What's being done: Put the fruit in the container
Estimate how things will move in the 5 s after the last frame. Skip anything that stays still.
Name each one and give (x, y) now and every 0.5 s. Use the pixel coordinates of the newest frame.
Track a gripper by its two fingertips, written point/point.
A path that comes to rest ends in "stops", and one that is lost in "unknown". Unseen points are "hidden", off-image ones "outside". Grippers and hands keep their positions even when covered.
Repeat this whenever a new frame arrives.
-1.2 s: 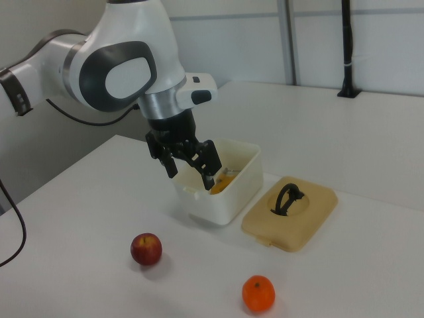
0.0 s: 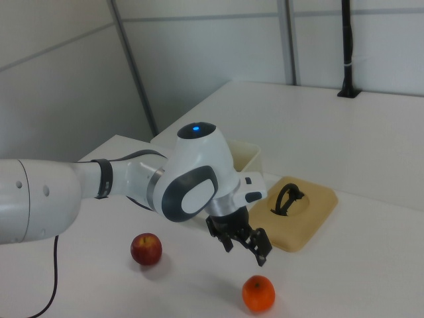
orange: (258, 293) (258, 293) (255, 269) (249, 226) (241, 198) (228, 198) (218, 198) stops
red apple: (146, 249) (146, 249) (146, 249) (146, 249) (146, 249) (146, 249) (146, 249) (146, 249) (149, 250) (153, 247) (165, 210)
gripper: (262, 262)/(232, 250) (273, 286)/(242, 274) (275, 300)/(246, 290) (276, 268)/(252, 257) (240, 195)/(223, 181) (226, 182)/(214, 167) (213, 186)/(199, 172) (160, 204)/(139, 193) (154, 241)/(135, 233) (161, 254)/(142, 247) (159, 259)/(143, 252)

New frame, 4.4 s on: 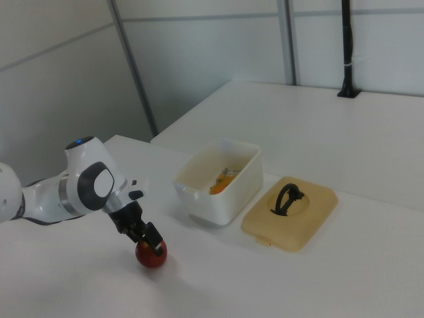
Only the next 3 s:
red apple: (151, 252) (163, 215) (176, 179) (187, 167) (196, 188) stops
gripper: (160, 253)/(141, 246) (158, 259)/(142, 253) (183, 207)/(167, 196) (206, 174)/(192, 160) (212, 177)/(198, 162) (183, 197)/(162, 188) (188, 199)/(161, 191)

